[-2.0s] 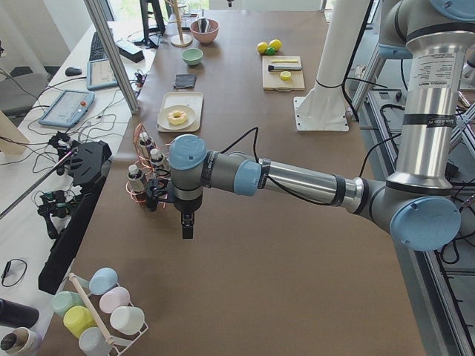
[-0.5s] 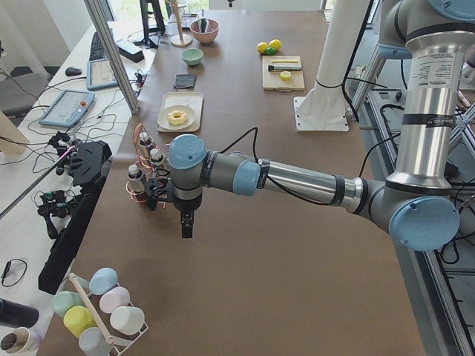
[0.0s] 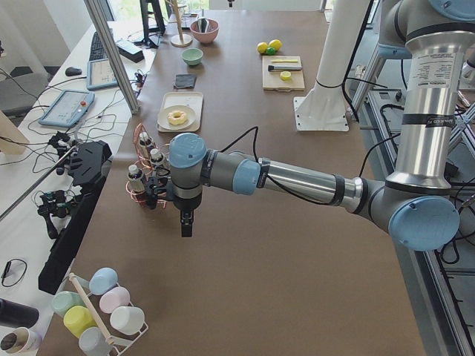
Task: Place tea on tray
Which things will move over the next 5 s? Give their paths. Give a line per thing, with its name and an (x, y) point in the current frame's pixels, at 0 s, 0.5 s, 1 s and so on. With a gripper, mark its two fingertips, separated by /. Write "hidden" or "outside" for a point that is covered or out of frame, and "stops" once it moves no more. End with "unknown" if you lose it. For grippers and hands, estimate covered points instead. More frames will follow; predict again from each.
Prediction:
robot's left gripper: (187, 235)/(187, 209) (187, 235)/(188, 210) (187, 236)/(188, 210) (186, 235)/(187, 210) (186, 231)/(187, 206) (181, 213)/(187, 190) (184, 190)/(195, 170) (187, 162)/(195, 144) (184, 142)/(189, 126) (172, 152)/(179, 138) (159, 156)/(167, 141)

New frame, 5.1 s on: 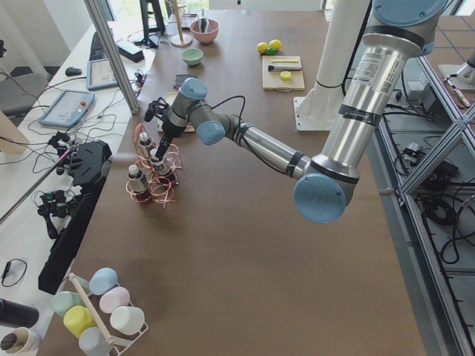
robot's left gripper: (158, 157)/(165, 142) (152, 157)/(159, 143) (148, 159)/(154, 146) (149, 158)/(155, 145) (152, 159)/(158, 146) (155, 158)/(159, 150) (154, 159)/(158, 151) (153, 159)/(158, 149) (153, 159)/(157, 150) (153, 159)/(156, 153) (147, 154)/(150, 148)

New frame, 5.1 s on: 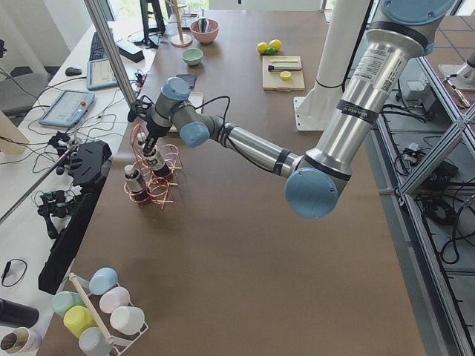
tea bottle with white cap: (156, 160) (168, 149) (180, 137) (193, 125) (212, 103) (224, 92) (230, 94) (231, 95) stops
robot's left gripper: (146, 152)/(149, 146) (144, 133)/(147, 127) (156, 124)/(159, 118) (185, 112)/(187, 106) (212, 86)/(212, 81) (224, 77)/(224, 73) (229, 81)/(229, 77) (233, 84)/(233, 80) (233, 85)/(234, 79) (235, 83)/(237, 72) (222, 75)/(224, 62)

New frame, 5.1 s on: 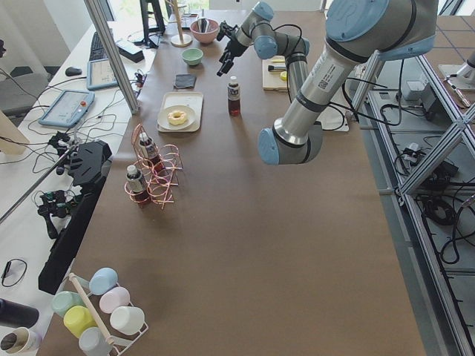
robot's left gripper: (218, 77)/(220, 64) (187, 103)/(190, 89) (165, 140)/(167, 124) (151, 214)/(157, 194) (158, 237)/(163, 214) (172, 241)/(175, 216) (181, 246)/(185, 220) (181, 247)/(186, 220) stops
robot's right gripper: (239, 5)/(242, 0) (233, 1)/outside (223, 2)/outside (211, 5)/(212, 1) (209, 22)/(211, 15) (221, 39)/(220, 31) (226, 47)/(225, 39) (226, 59)/(226, 51) (230, 72)/(230, 63) (232, 80)/(232, 71) (232, 84)/(232, 76)

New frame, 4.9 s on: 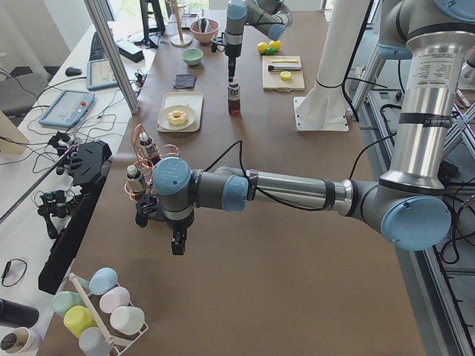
tea bottle with white cap: (234, 96) (234, 96) (234, 96) (234, 96) (222, 86) (207, 78) (190, 77) (183, 80) (183, 82) (181, 84) (180, 85)
robot's left gripper: (181, 250)/(186, 223) (180, 249)/(185, 223) (179, 248)/(184, 222) (179, 249)/(183, 222) (178, 249)/(183, 222) (178, 248)/(182, 221) (175, 245)/(180, 219) (174, 245)/(179, 218) (169, 247)/(175, 220) stops
robot's right gripper: (232, 84)/(232, 76) (233, 85)/(233, 78) (234, 85)/(234, 80) (234, 85)/(234, 81) (226, 74)/(227, 71) (202, 61)/(203, 57) (183, 63)/(184, 60) (182, 67)/(183, 63) (180, 72)/(181, 69) (180, 75)/(181, 70) (178, 71)/(181, 63)

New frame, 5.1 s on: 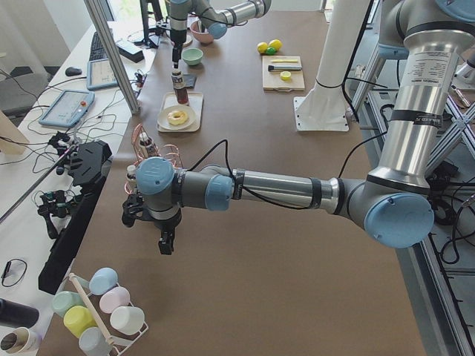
robot's right gripper: (178, 70)/(181, 61) (192, 51)/(195, 43) (216, 39)/(217, 27) (227, 19)/(226, 10) (234, 10)/(233, 4) (236, 7)/(236, 2) stops

